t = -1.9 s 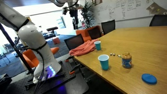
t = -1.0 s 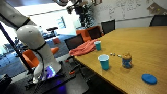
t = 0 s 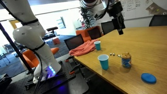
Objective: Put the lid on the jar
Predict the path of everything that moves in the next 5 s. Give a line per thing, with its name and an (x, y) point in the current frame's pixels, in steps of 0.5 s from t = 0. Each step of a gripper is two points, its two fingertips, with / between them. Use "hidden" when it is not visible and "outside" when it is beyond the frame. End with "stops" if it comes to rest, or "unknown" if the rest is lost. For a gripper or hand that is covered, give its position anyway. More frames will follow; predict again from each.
gripper: (122, 34)/(124, 28) (127, 39)/(129, 33) (129, 44)/(131, 37) (140, 55)/(142, 47) (155, 70)/(157, 61) (156, 77)/(157, 67) (150, 79)/(151, 70) (148, 80)/(149, 71) (146, 80)/(147, 72) (146, 82)/(147, 73) (147, 82)/(148, 73)

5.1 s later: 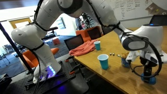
blue jar lid: (148, 79) (148, 79) (149, 78) (147, 62) (129, 51) (121, 48) (121, 50) (124, 51) (126, 53) stops
gripper: (147, 82)/(148, 73) (146, 83)/(147, 74) (146, 82)/(146, 75) (145, 66)/(145, 59) (128, 53)/(127, 48) (120, 50)/(118, 46) (121, 53)/(119, 49) (124, 54)/(123, 49) (126, 56)/(124, 51) stops

